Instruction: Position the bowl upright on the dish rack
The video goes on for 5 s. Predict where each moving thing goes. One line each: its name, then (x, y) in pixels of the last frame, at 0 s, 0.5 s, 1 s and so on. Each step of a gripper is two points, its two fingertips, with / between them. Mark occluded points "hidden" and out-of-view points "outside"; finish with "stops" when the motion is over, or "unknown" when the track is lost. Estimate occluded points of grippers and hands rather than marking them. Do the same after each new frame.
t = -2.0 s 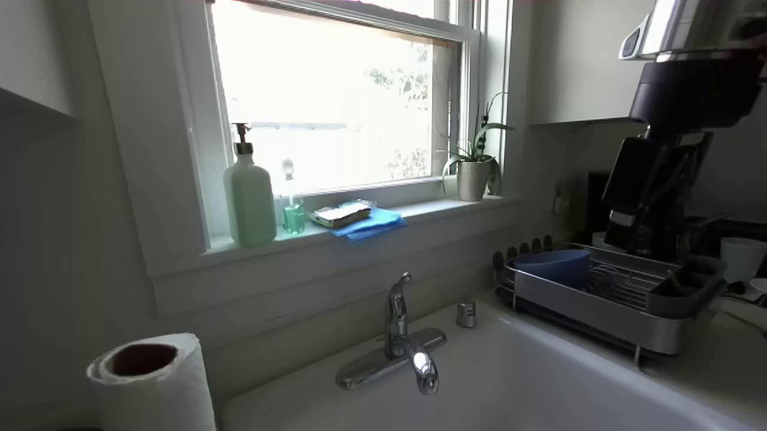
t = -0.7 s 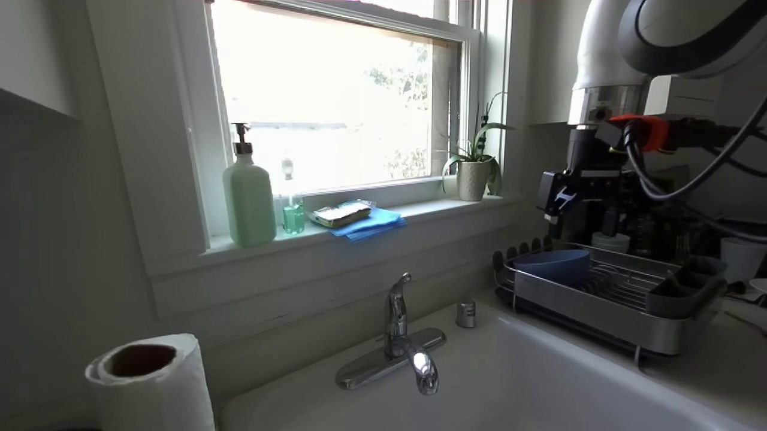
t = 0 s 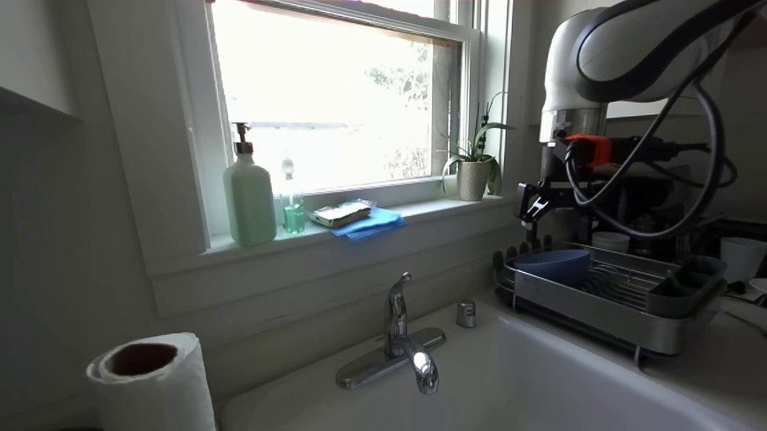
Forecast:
blue bowl: (552, 269) (552, 269) (552, 269) (552, 269) (552, 269) (553, 269) (557, 268) (563, 261) (572, 248) (571, 254) (572, 258)
gripper: (582, 240)/(533, 242) (537, 244)/(501, 250) (526, 245)/(495, 252) (524, 244)/(501, 254) (533, 248)/(522, 260) (546, 261)/(542, 268) (554, 271)/(553, 272) (559, 259)/(558, 259) (563, 239)/(563, 239) (552, 240)/(551, 239) (553, 242)/(552, 241)

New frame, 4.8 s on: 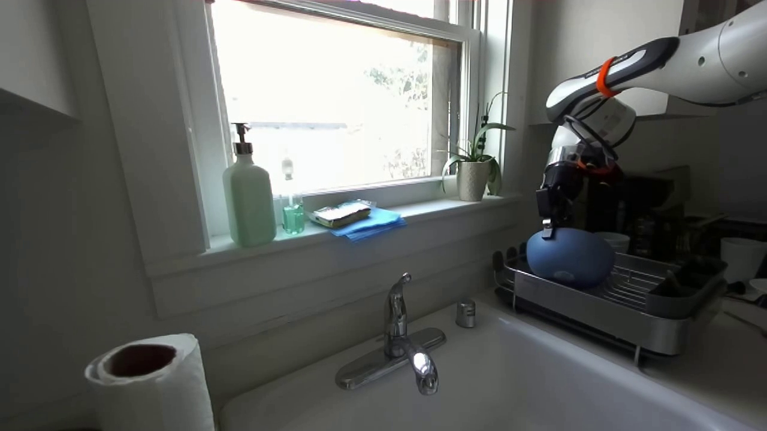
blue bowl: (570, 257) (575, 260) (577, 259) (573, 257) (563, 256) (557, 255) (559, 257) (549, 269) stops
gripper: (551, 242)/(550, 241) (554, 241)/(553, 240) (559, 237)/(558, 236) (559, 235)/(558, 233) (548, 234)/(547, 232) (546, 233)/(545, 231) (546, 235)/(544, 231) (551, 250)/(542, 228) (561, 256)/(544, 226) (563, 245)/(541, 225) (586, 254)/(560, 243)

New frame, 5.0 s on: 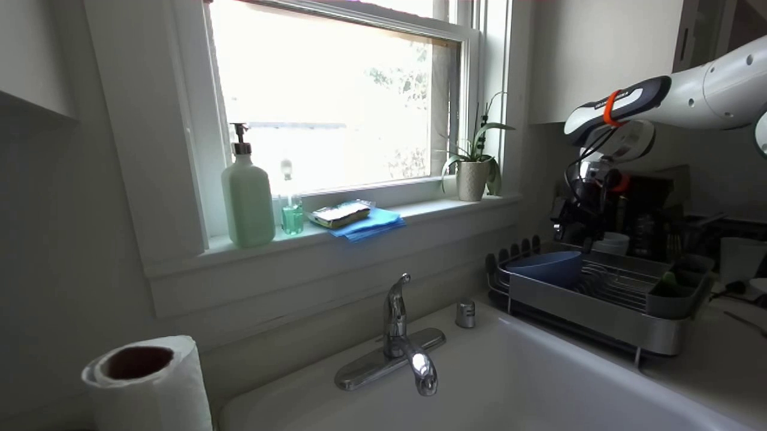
blue bowl: (545, 272) (545, 272) (545, 272) (544, 271) (541, 269) (540, 259) (540, 247) (537, 235) (533, 229) (534, 237) (542, 241)
gripper: (586, 254)/(560, 243) (594, 258)/(567, 250) (585, 258)/(567, 255) (575, 258)/(567, 260) (567, 249)/(566, 249) (562, 231)/(561, 232) (555, 218)/(554, 219) (549, 206)/(548, 208) (534, 195)/(534, 196) (524, 204)/(524, 206) (528, 210)/(528, 211)

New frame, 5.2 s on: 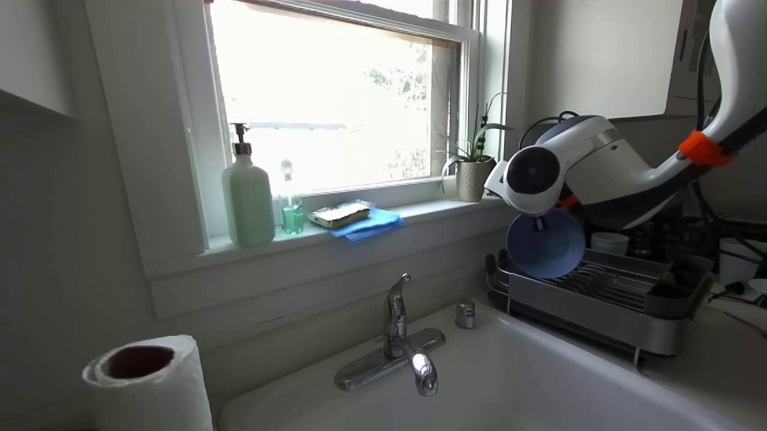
blue bowl: (545, 243) (549, 243) (554, 244) (560, 249) (563, 251) (559, 254) (551, 257) (544, 259) (540, 260) stops
gripper: (532, 208)/(532, 210) (533, 210)/(534, 212) (534, 211)/(535, 213) (539, 217)/(540, 219) (537, 221)/(538, 223) (535, 224)/(536, 226) (530, 222)/(537, 238) (526, 215)/(541, 248) (538, 209)/(547, 245) (545, 205)/(547, 241) (541, 202)/(533, 231)

